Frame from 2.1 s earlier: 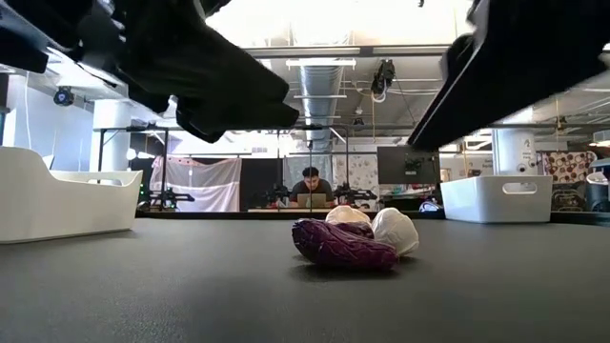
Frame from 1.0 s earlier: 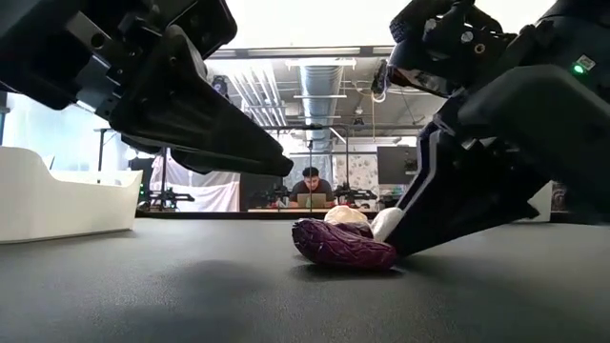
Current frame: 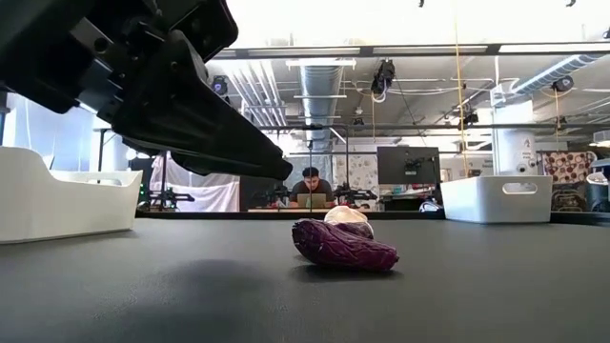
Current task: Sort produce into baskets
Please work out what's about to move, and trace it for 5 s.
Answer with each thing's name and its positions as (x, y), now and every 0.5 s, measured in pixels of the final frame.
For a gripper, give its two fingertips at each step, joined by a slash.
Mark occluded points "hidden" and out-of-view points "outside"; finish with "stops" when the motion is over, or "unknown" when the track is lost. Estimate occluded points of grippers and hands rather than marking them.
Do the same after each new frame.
left gripper: (290, 171)/(281, 154) (296, 173)/(289, 157) (298, 171)/(291, 155) (296, 168)/(289, 150) (283, 170)/(272, 143) (252, 179)/(231, 133) (238, 187)/(214, 130) (236, 193)/(213, 133) (235, 195)/(213, 134) (236, 194)/(213, 133) (237, 190)/(215, 130)
right gripper: outside outside outside outside outside (368, 196)/(356, 176) (364, 208)/(352, 190) (358, 229)/(343, 212) (355, 234)/(341, 217) (430, 148)/(420, 133) (540, 27)/(534, 17)

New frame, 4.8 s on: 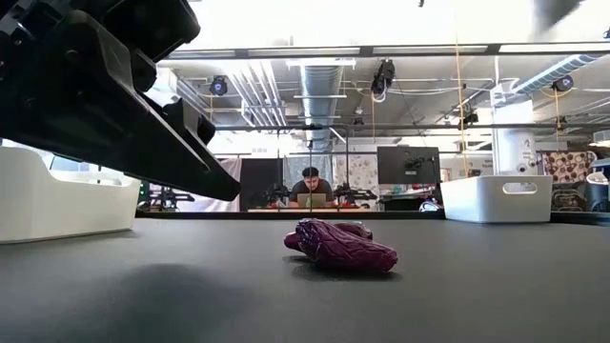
wrinkled purple eggplant: (344, 247) (344, 247) (344, 247) (344, 247) (344, 247) (344, 247) (344, 247) (344, 247) (387, 249) (414, 254) (417, 255)
wrinkled purple eggplant: (329, 238) (329, 238) (329, 238) (329, 238) (329, 238) (329, 238) (329, 238) (330, 236) (362, 238) (373, 239) (362, 219)
left gripper: (236, 192)/(214, 131) (239, 187)/(215, 128) (240, 185)/(215, 127) (240, 185)/(215, 127) (240, 185)/(215, 127) (271, 144)/(244, 87) (299, 158)/(278, 96) (286, 245)/(296, 221) (338, 263)/(347, 242) (382, 263)/(384, 242) (375, 238)/(376, 220)
right gripper: (540, 27)/(534, 17) outside outside outside outside (593, 0)/(567, 14) (506, 90)/(473, 102) (481, 166)/(444, 168) (478, 161)/(439, 167) (503, 156)/(453, 164) (508, 156)/(458, 164)

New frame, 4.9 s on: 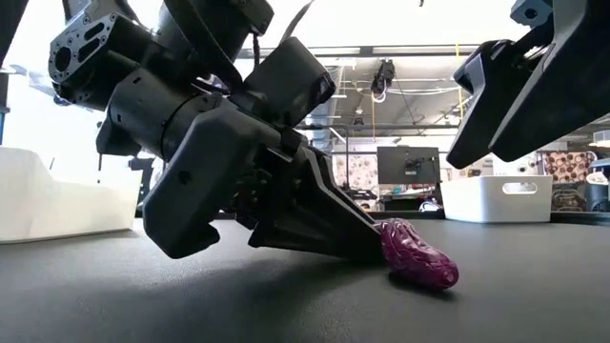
wrinkled purple eggplant: (373, 238) (320, 141) (204, 146) (88, 151) hidden hidden hidden hidden hidden hidden hidden
left gripper: (386, 259)/(389, 241) (329, 152)/(324, 138) (212, 156)/(203, 146) (96, 159)/(81, 155) (80, 188)/(65, 184) (85, 197)/(70, 192) (86, 189)/(73, 184) (168, 122)/(168, 120) (283, 80)/(300, 79) (348, 111)/(390, 106) (353, 212)/(415, 193)
right gripper: (502, 158)/(454, 165) (530, 150)/(474, 158) (555, 148)/(486, 157) (579, 146)/(499, 156) (601, 144)/(528, 154) (608, 137)/(560, 145) (608, 126)/(591, 132) (608, 95)/(598, 98) (608, 62)/(602, 67) (608, 41)/(599, 46) (608, 38)/(589, 43)

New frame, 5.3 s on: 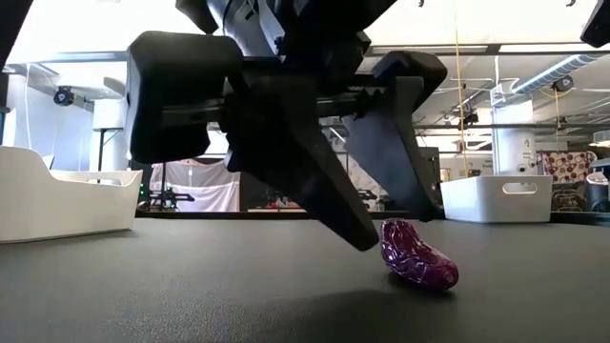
wrinkled purple eggplant: (417, 255) (419, 254) (370, 203) (258, 124) (129, 109) (77, 152) hidden hidden hidden hidden hidden
left gripper: (369, 245)/(429, 217) (378, 268)/(430, 243) (333, 222)/(371, 203) (232, 134)/(253, 120) (117, 113)/(130, 102) (61, 178)/(75, 172) (54, 207)/(72, 200) (52, 212)/(72, 205) (82, 166)/(76, 164) (199, 75)/(200, 62) (237, 42)/(237, 25)
right gripper: (608, 38)/(587, 43) (608, 39)/(591, 44) (608, 40)/(593, 44) (573, 49)/(548, 57) (503, 69)/(468, 81) (483, 79)/(453, 86) (509, 79)/(468, 90) (533, 52)/(483, 76) outside (398, 54)/(402, 48) (383, 54)/(387, 41)

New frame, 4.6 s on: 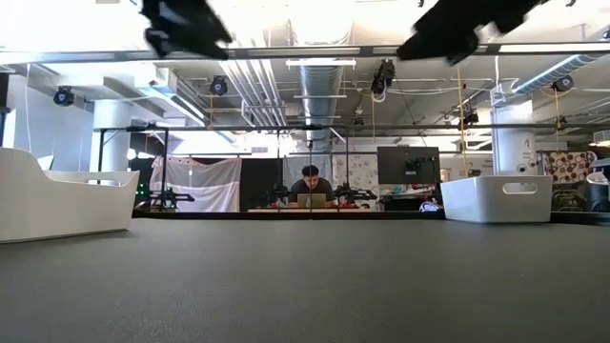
left gripper: (226, 56)/(231, 40) (239, 38)/(239, 22) (214, 46)/(212, 35) (185, 30)/(180, 22) (158, 26)/(153, 19) (138, 30)/(135, 24) (143, 49)/(140, 45) (147, 73)/(144, 69) (146, 78)/(143, 73) (147, 84)/(144, 80) (147, 85)/(144, 81)
right gripper: (398, 54)/(402, 48) (379, 54)/(383, 39) (414, 64)/(421, 49) (449, 64)/(457, 52) (477, 44)/(483, 35) (500, 27)/(505, 20) (503, 38)/(509, 31) (502, 57)/(508, 50) (501, 70)/(507, 62) (499, 85)/(504, 79) (499, 84)/(504, 79)

